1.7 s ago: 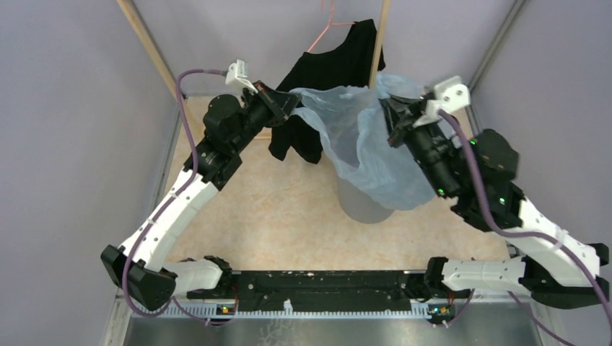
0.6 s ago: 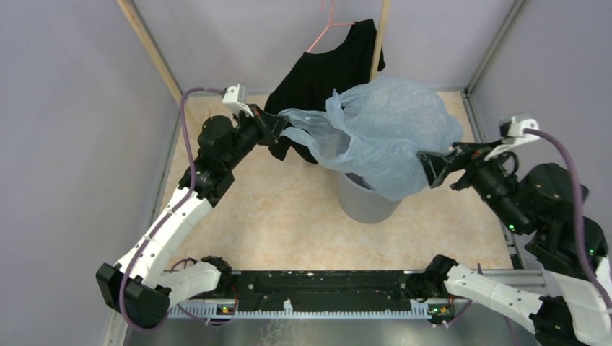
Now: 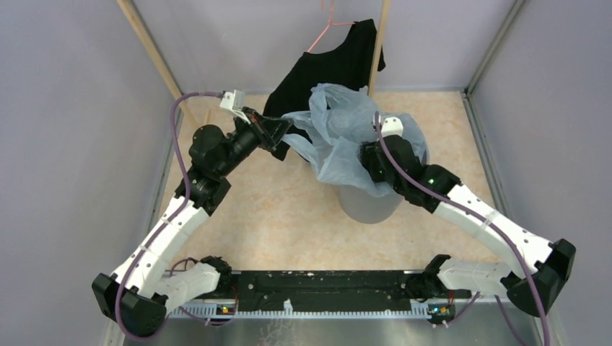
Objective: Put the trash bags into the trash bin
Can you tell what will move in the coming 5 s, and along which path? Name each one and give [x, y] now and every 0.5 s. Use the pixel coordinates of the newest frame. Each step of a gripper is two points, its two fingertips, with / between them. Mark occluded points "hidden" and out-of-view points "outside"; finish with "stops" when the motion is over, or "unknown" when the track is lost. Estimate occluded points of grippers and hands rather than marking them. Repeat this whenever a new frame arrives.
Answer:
translucent blue trash bag: [358, 141] [347, 154] [322, 158] [314, 161] [321, 169] [322, 173] [324, 176] [331, 180] [337, 184] stops
grey trash bin: [377, 172] [369, 174] [345, 180] [333, 184] stops
robot's left gripper: [291, 119]/[291, 119] [291, 129]/[291, 129] [270, 158]/[270, 158] [271, 163]/[271, 163] [285, 160]/[285, 160] [287, 162]/[287, 162] [278, 164]/[278, 164] [264, 181]/[264, 181] [264, 195]/[264, 195] [261, 198]/[261, 198] [267, 199]/[267, 199]
robot's right gripper: [361, 164]/[378, 161] [341, 181]/[355, 180] [296, 178]/[308, 175] [319, 178]/[343, 170] [329, 134]/[353, 128] [303, 145]/[323, 140] [322, 149]/[322, 149] [389, 178]/[389, 177] [417, 196]/[417, 196] [426, 166]/[426, 166] [401, 162]/[416, 163]

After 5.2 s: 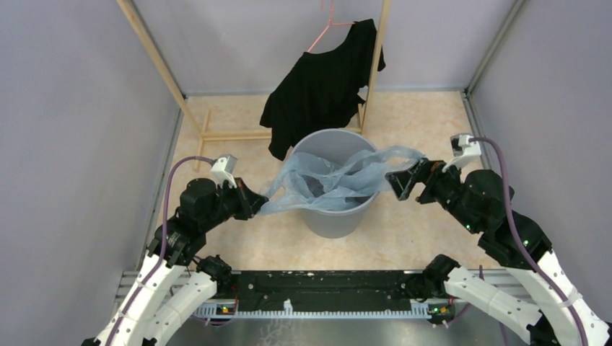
robot's left gripper: [268, 199]/[268, 199] [268, 198]/[268, 198] [262, 198]/[279, 197] [270, 198]/[283, 196] [268, 203]/[279, 194] [286, 212]/[287, 213] [280, 225]/[280, 225] [279, 214]/[279, 214] [264, 204]/[283, 204] [259, 188]/[280, 191] [268, 183]/[281, 185]
robot's right gripper: [387, 173]/[414, 171] [371, 177]/[392, 173] [375, 168]/[375, 168] [379, 169]/[379, 169] [379, 169]/[379, 169] [383, 171]/[383, 171] [407, 182]/[408, 182] [397, 186]/[399, 186] [400, 186]/[423, 185] [385, 167]/[416, 155] [378, 157]/[395, 148]

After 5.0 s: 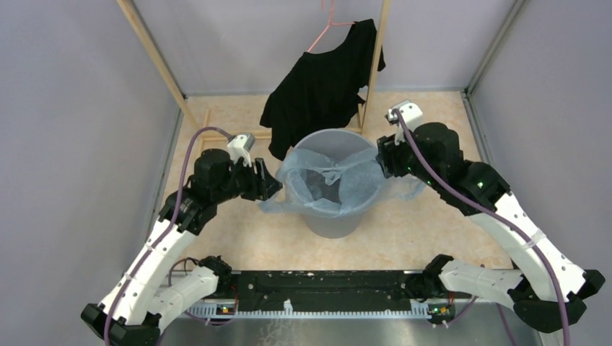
robot's left gripper: [269, 183]/[281, 185] [272, 171]/[273, 171] [269, 154]/[269, 154] [276, 158]/[276, 158] [279, 180]/[279, 180] [288, 185]/[288, 185] [270, 183]/[283, 181] [285, 211]/[293, 210] [292, 214]/[293, 213] [280, 213]/[290, 212] [280, 214]/[289, 212]
robot's right gripper: [378, 156]/[394, 148] [382, 138]/[382, 138] [373, 123]/[373, 123] [374, 145]/[374, 145] [372, 154]/[372, 154] [373, 166]/[373, 166] [392, 153]/[411, 156] [370, 184]/[377, 185] [369, 195]/[374, 197] [381, 126]/[408, 126] [338, 171]/[344, 168]

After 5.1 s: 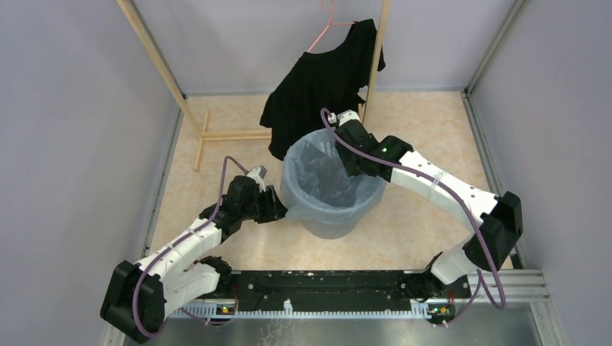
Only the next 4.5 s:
translucent blue trash bag: [332, 178] [335, 174] [338, 171] [338, 171] [339, 170] [339, 170] [340, 170] [363, 180] [411, 201] [422, 206]
grey trash bin: [333, 184] [336, 180] [340, 177] [340, 176] [340, 176] [340, 176] [341, 176] [364, 185] [411, 203] [423, 208]
robot's left gripper: [280, 214]/[289, 212] [281, 212]/[289, 211] [281, 212]/[290, 211] [271, 213]/[288, 211] [255, 203]/[277, 198] [258, 198]/[280, 193] [268, 194]/[285, 185] [306, 186]/[318, 179] [356, 211]/[371, 208] [281, 149]/[304, 151]
robot's right gripper: [349, 166]/[357, 162] [320, 185]/[341, 174] [320, 198]/[344, 185] [321, 191]/[345, 178] [315, 200]/[338, 188] [321, 194]/[345, 182] [334, 158]/[363, 146] [364, 158]/[394, 146] [380, 161]/[410, 149] [403, 155]/[436, 143]

